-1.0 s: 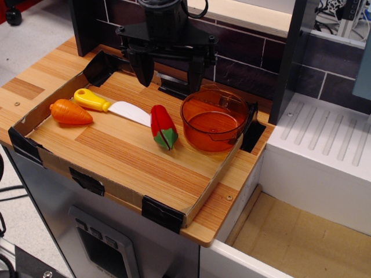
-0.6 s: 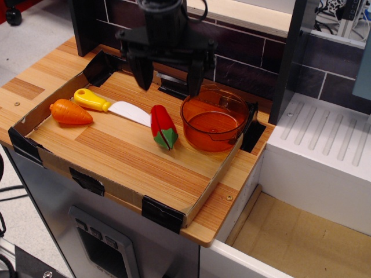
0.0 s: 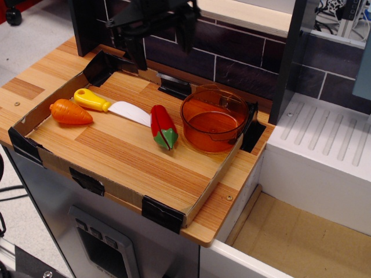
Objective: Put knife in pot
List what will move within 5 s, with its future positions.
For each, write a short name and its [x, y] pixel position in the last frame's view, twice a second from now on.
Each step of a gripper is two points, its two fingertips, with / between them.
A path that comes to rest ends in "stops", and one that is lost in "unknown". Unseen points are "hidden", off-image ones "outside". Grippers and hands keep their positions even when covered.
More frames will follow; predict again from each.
toy knife with yellow handle: [113, 108] [113, 108] [113, 108] [113, 108] [113, 108] [114, 109] [115, 110] [116, 108] [121, 99] [123, 99] [126, 100]
black robot gripper: [141, 69]/[186, 52] [124, 81]/[160, 62] [106, 92]/[134, 72] [94, 99]/[121, 78] [92, 101]/[118, 79] [92, 108]/[117, 86] [93, 111]/[117, 90] [98, 108]/[117, 91] [101, 102]/[115, 93] [104, 98]/[121, 92] [106, 95]/[127, 90]

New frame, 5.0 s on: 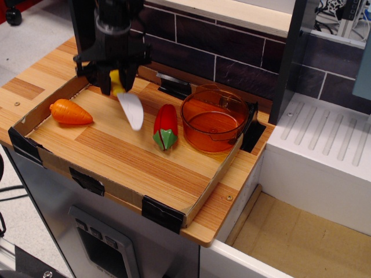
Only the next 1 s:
toy knife with yellow handle: [126, 100] [156, 87] [202, 87]
black robot gripper: [106, 95]/[127, 90] [135, 83]/[157, 80] [179, 85]/[201, 80]

